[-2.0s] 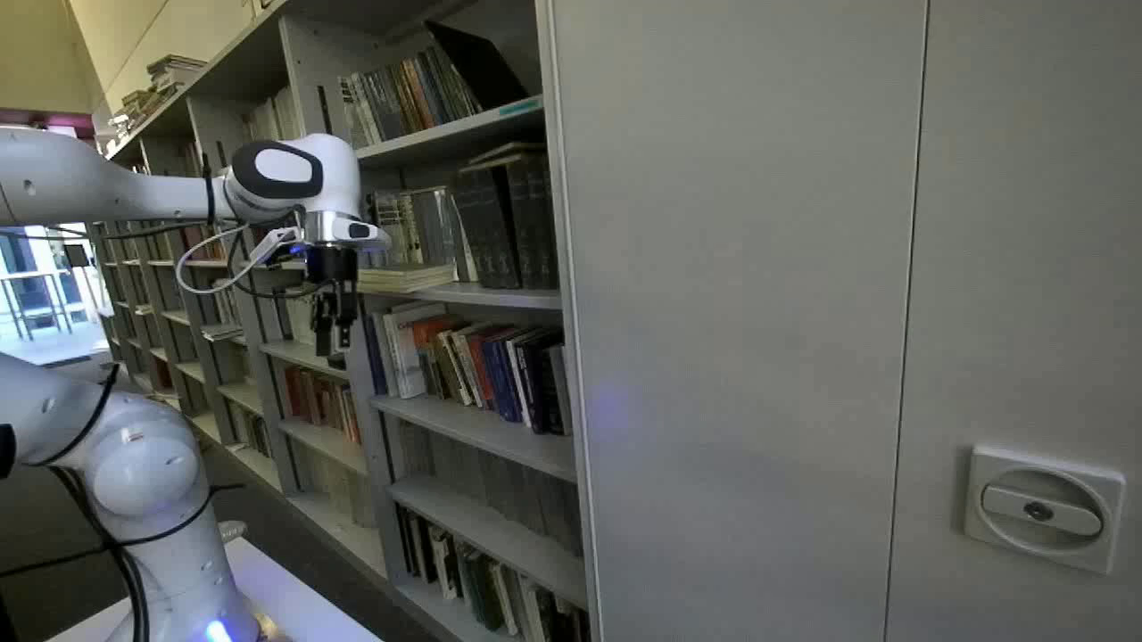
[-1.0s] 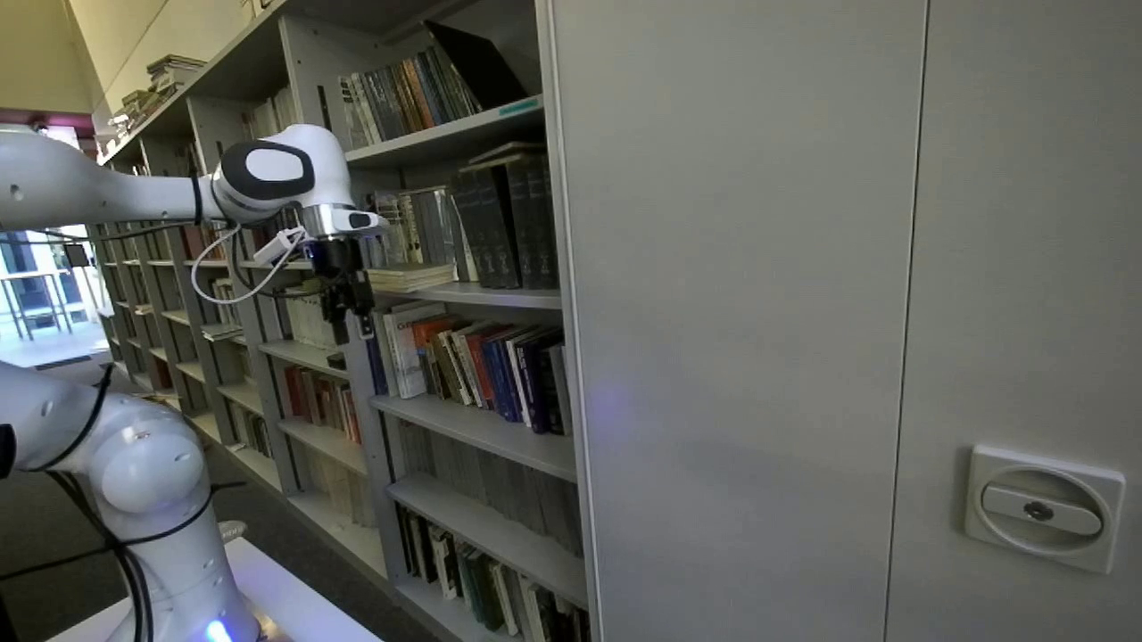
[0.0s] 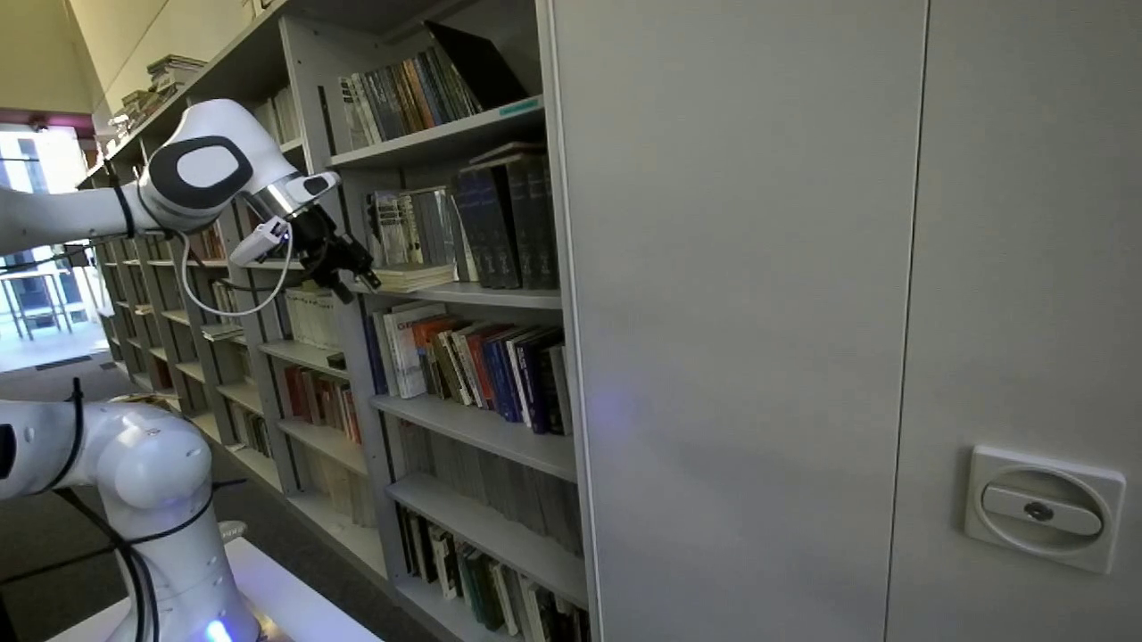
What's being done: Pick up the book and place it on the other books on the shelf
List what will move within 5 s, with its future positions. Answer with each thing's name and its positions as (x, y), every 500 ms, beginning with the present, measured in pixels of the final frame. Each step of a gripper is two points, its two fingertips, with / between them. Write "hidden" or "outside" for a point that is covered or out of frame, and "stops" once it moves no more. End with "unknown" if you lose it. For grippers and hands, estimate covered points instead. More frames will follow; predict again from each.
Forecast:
gripper: (379, 289)/(354, 300) (382, 280)/(354, 293) (369, 250)/(341, 273) (347, 245)/(321, 273) (346, 245)/(319, 274) (316, 244)/(292, 276) (288, 232)/(275, 268) (307, 220)/(300, 256) (306, 221)/(299, 257) (326, 231)/(322, 267) (350, 232)/(348, 267)

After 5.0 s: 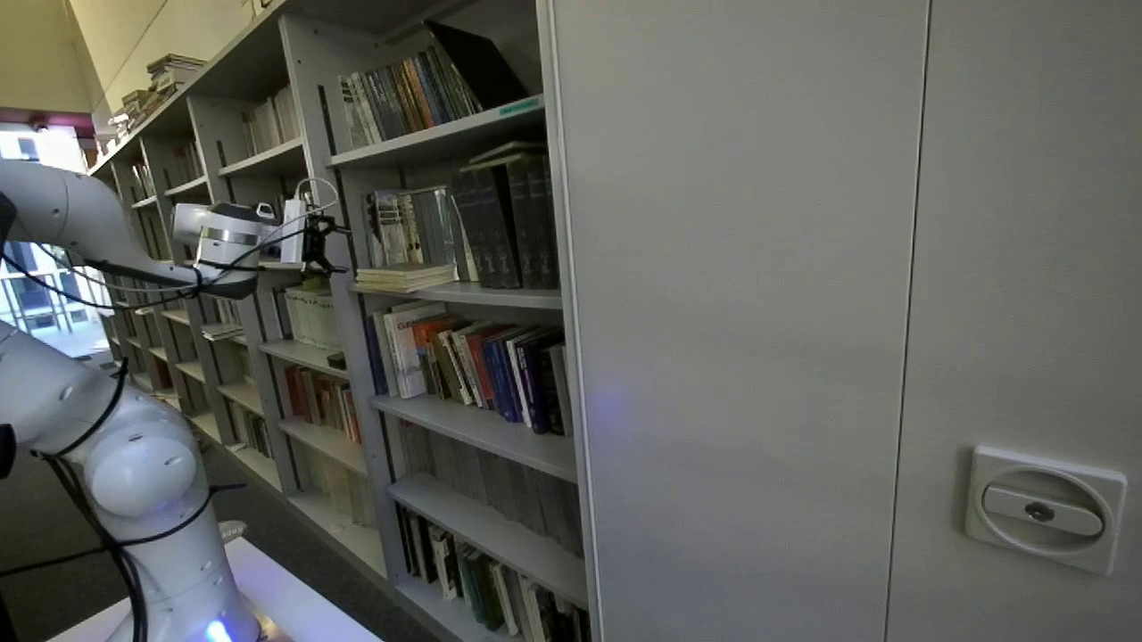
thin paperback book: (405, 271) (405, 271) (405, 271) (405, 271) (405, 271) (405, 270) (405, 268) (405, 265) (401, 261) (387, 252) (376, 236)
gripper: (350, 232)/(348, 267) (358, 232)/(357, 265) (370, 235)/(369, 266) (381, 243)/(380, 274) (385, 244)/(384, 275) (386, 243)/(386, 273) (390, 252)/(390, 273) (394, 261)/(394, 266) (389, 255)/(388, 260) (374, 243)/(373, 248) (363, 223)/(363, 228)

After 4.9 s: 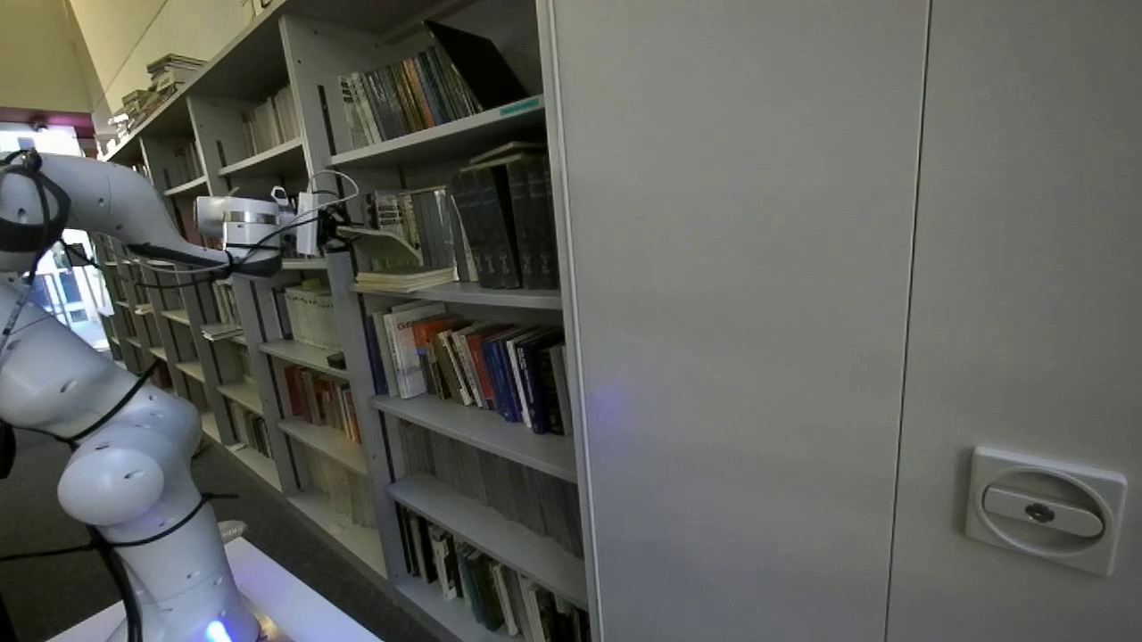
thin paperback book: (377, 239) (370, 220) (363, 201) (357, 184) (359, 191) (361, 200) (376, 224) (389, 247) (397, 259) (402, 268) (402, 271)
gripper: (364, 227)/(364, 232) (346, 199)/(346, 205) (336, 185)/(338, 191) (336, 180)/(337, 185) (338, 182)/(339, 187) (342, 195)/(344, 201) (362, 230)/(363, 235) (375, 240)/(376, 245) (381, 255)/(381, 260) (384, 262)/(385, 268) (383, 267)/(383, 272)

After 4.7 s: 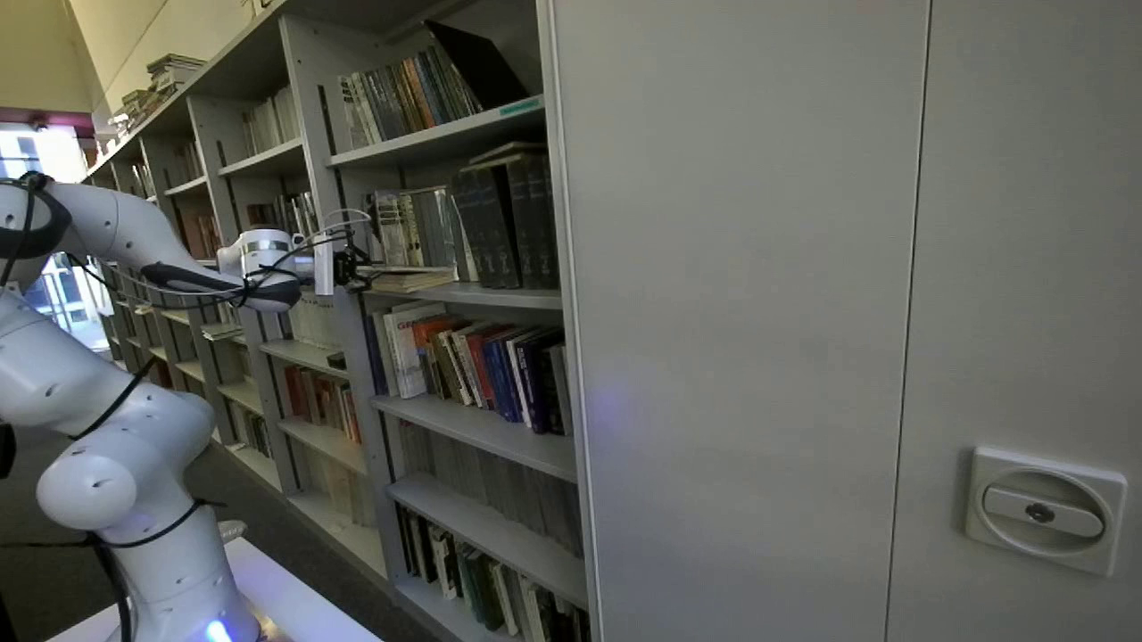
gripper: (384, 265)/(385, 270) (382, 269)/(382, 274) (376, 266)/(377, 281) (368, 257)/(368, 289) (358, 253)/(358, 285) (355, 252)/(355, 285) (362, 256)/(363, 277) (366, 252)/(367, 282) (373, 256)/(374, 283) (377, 256)/(377, 283) (381, 261)/(381, 276)

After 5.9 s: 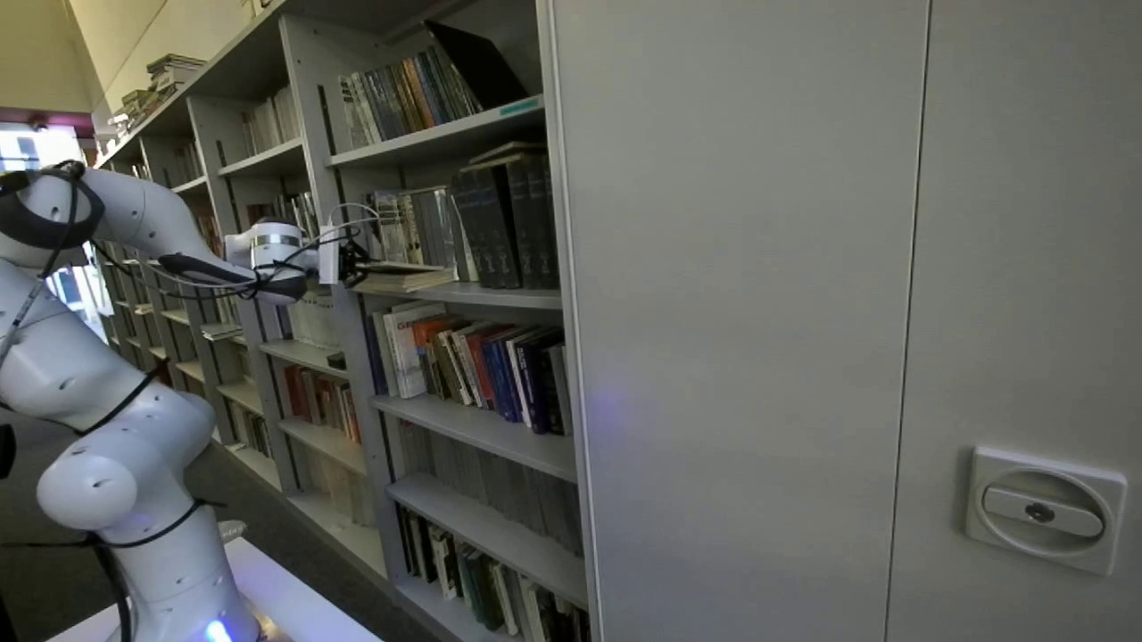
thin paperback book: (398, 266) (371, 236) (352, 194) (356, 178) (364, 176) (373, 174) (374, 172) (376, 171) (387, 173) (396, 175) (406, 176)
gripper: (382, 264)/(382, 267) (355, 228)/(355, 232) (326, 187)/(327, 191) (332, 174)/(334, 178) (353, 171)/(354, 175) (362, 174)/(364, 178) (355, 168)/(357, 172) (353, 169)/(355, 173) (367, 173)/(369, 177) (367, 175)/(368, 179) (380, 181)/(382, 185)

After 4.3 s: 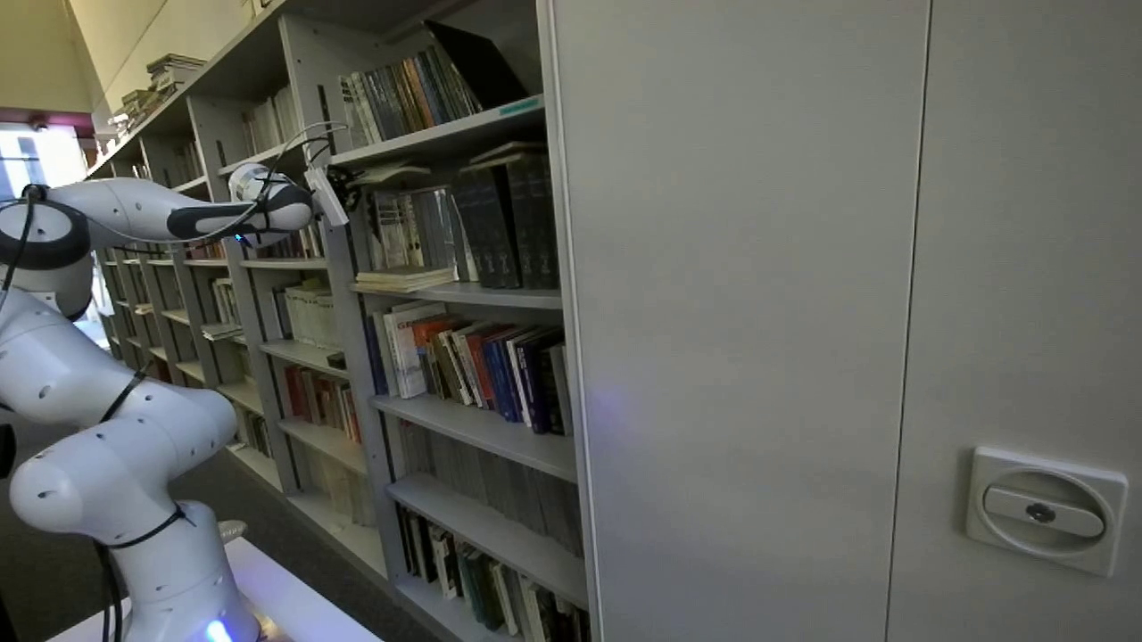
thin paperback book: (391, 175) (401, 176) (412, 176) (417, 177) (416, 179) (419, 178) (423, 179) (424, 184) (423, 185) (423, 179) (423, 175)
gripper: (367, 174)/(368, 178) (371, 181)/(373, 184) (391, 177)/(393, 181) (401, 179)/(403, 183) (397, 181)/(399, 184) (400, 182)/(402, 185) (406, 181)/(407, 185) (412, 186)/(413, 190) (411, 186)/(412, 189) (409, 171)/(411, 175) (410, 171)/(411, 175)

